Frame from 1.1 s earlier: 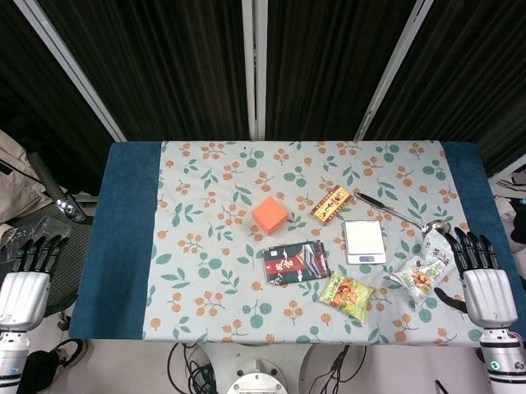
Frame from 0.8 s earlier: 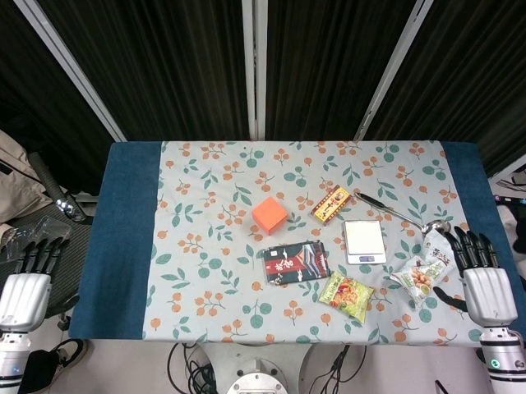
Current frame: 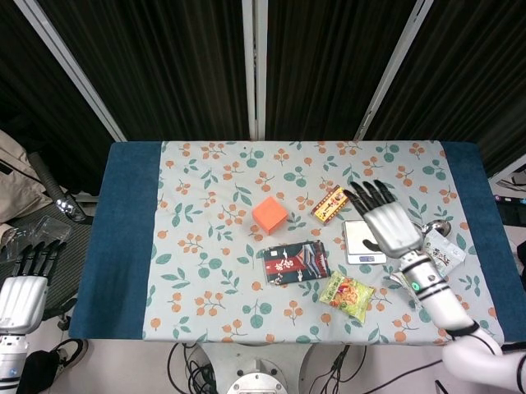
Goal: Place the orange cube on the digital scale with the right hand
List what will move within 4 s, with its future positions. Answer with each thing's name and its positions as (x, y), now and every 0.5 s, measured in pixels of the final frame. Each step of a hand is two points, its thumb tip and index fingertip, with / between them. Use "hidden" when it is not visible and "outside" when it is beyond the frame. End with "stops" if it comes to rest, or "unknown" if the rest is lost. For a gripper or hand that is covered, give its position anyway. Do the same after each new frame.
orange cube: (270, 215) (270, 215) (270, 215) (275, 212) (320, 213) (375, 227) (370, 234) stops
left robot hand: (76, 300)/(66, 243) (72, 302)/(61, 245) (68, 305)/(55, 247) (69, 305)/(56, 247) (72, 304)/(60, 247) (79, 302)/(70, 245) (79, 303)/(70, 246) (77, 302)/(68, 245) (76, 300)/(66, 243)
right robot hand: (364, 241)/(344, 191) (289, 237)/(258, 195) (275, 238)/(248, 199) (281, 232)/(261, 199) (324, 232)/(308, 196) (378, 244)/(365, 208) (373, 249)/(358, 210) (395, 253)/(388, 206) (438, 260)/(445, 205)

